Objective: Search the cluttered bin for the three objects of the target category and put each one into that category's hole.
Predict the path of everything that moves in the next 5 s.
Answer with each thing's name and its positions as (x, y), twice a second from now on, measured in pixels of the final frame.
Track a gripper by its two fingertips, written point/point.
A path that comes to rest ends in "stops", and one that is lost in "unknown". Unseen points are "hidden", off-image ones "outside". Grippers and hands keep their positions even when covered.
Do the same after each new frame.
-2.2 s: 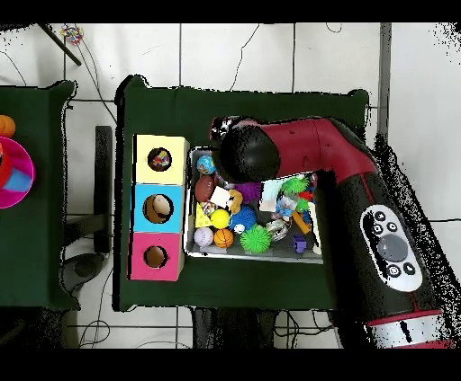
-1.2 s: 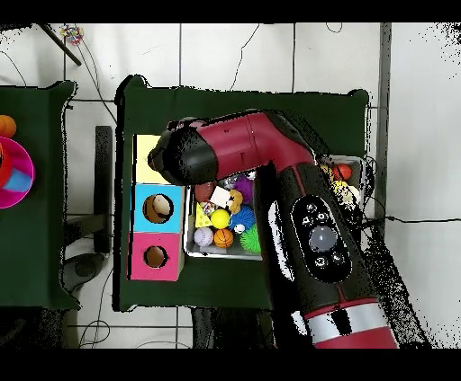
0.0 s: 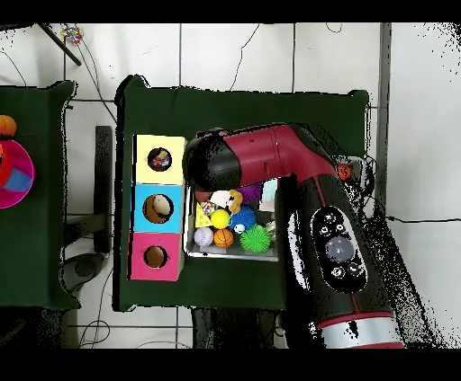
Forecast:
gripper: (222, 136)/(238, 137) (222, 145)/(237, 145) (224, 156)/(239, 157) (214, 171)/(229, 173) (212, 187)/(226, 189) (209, 197)/(222, 199) (207, 207)/(220, 208) (211, 207)/(219, 208) (216, 207)/(216, 207) (219, 205)/(219, 205) (227, 200)/(227, 200)

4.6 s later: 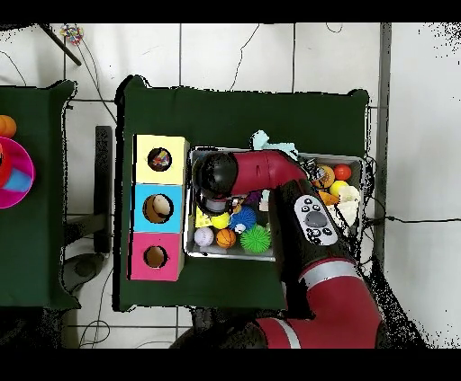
gripper: (220, 205)/(220, 205) (228, 197)/(228, 197) (220, 188)/(220, 188) (191, 181)/(191, 181) (162, 169)/(162, 169) (152, 162)/(152, 162) (157, 154)/(157, 154) (169, 142)/(169, 142) (173, 141)/(173, 141) (179, 159)/(179, 159) (185, 176)/(191, 176)

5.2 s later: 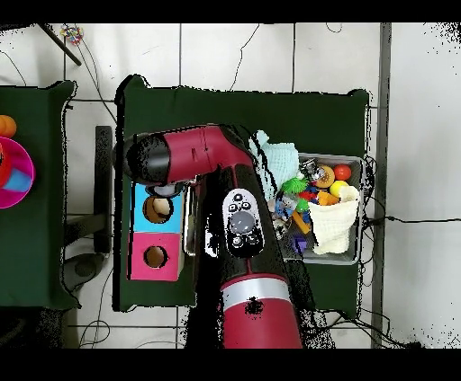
gripper: (181, 177)/(196, 178) (175, 177)/(190, 178) (175, 180)/(175, 180) (167, 180)/(167, 180) (157, 177)/(157, 177) (160, 169)/(160, 169) (170, 158)/(170, 158) (170, 153)/(170, 153) (171, 152)/(171, 152) (169, 156)/(169, 156) (163, 166)/(163, 166)

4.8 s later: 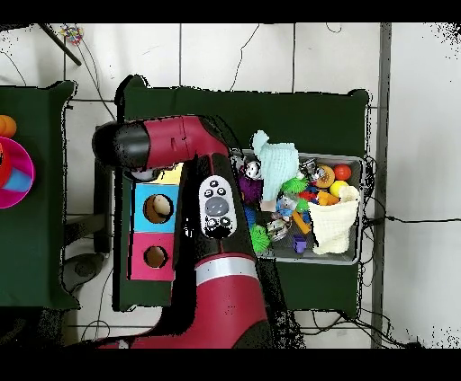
gripper: (165, 160)/(165, 160) (164, 170)/(164, 170) (163, 169)/(163, 169) (160, 166)/(160, 166) (159, 165)/(159, 165) (159, 161)/(159, 161) (173, 146)/(173, 146) (198, 137)/(198, 137) (234, 128)/(234, 128) (260, 121)/(277, 125) (254, 115)/(271, 118)

